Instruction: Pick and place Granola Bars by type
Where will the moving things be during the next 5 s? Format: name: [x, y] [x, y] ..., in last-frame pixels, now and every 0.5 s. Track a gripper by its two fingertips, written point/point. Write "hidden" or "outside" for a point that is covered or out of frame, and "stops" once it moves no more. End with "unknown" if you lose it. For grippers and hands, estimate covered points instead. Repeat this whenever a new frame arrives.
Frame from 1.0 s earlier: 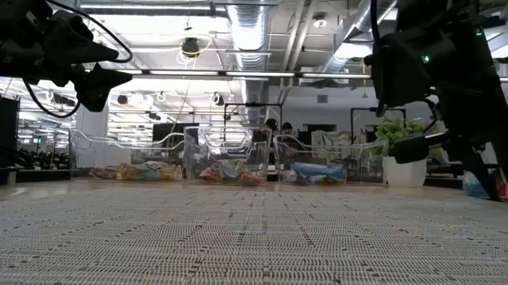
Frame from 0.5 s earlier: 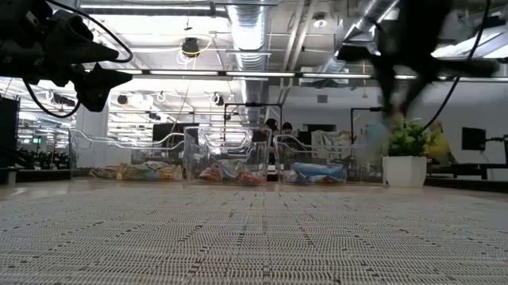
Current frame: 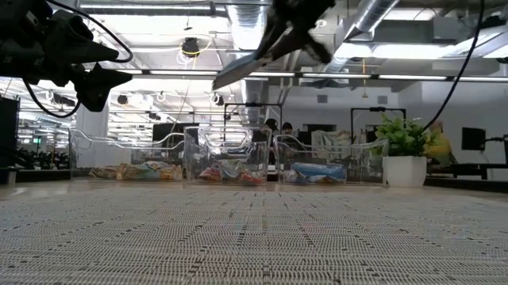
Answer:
blue and white wrapped granola bar: [240, 70] [232, 80] [234, 124] [235, 153] [227, 173] stops
robot's right gripper: [258, 60]/[261, 63] [243, 71]/[245, 74] [250, 117]/[253, 118] [247, 129]/[255, 133] [245, 81]/[255, 93] [303, 68]/[306, 86] [381, 79]/[369, 98] [401, 98]/[386, 114] [412, 111]/[395, 124] [415, 114]/[398, 127] [414, 113]/[399, 129]

